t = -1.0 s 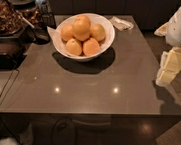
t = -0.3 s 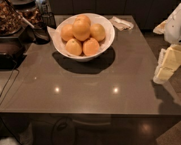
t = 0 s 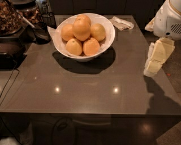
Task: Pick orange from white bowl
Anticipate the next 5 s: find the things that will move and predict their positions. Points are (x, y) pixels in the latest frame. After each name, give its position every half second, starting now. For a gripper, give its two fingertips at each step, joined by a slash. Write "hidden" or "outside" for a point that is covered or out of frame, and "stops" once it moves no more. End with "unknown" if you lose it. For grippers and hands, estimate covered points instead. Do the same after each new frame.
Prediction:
robot gripper with cream fingers: (148, 75)/(146, 29) (139, 69)/(138, 26) (125, 59)/(127, 21) (108, 46)/(115, 15) (94, 38)/(104, 12) (83, 35)/(95, 12) (78, 33)/(91, 13) (76, 32)/(91, 15) (74, 32)/(90, 17) (75, 35)/(90, 21) (75, 37)/(89, 24)

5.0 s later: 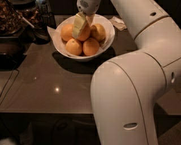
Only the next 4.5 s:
orange: (81, 30) (81, 30) (81, 31) (81, 31) (82, 29) (84, 28) (85, 26) (89, 26) (94, 30) (97, 34)
robot gripper with cream fingers: (75, 37)/(89, 24) (75, 39)/(88, 27) (76, 40)/(86, 28) (77, 39)/(86, 27) (78, 38)/(87, 26) (80, 38)/(88, 25) (82, 37)/(89, 24) (85, 39)/(92, 24) (89, 43)/(95, 27) (91, 47)/(97, 31)

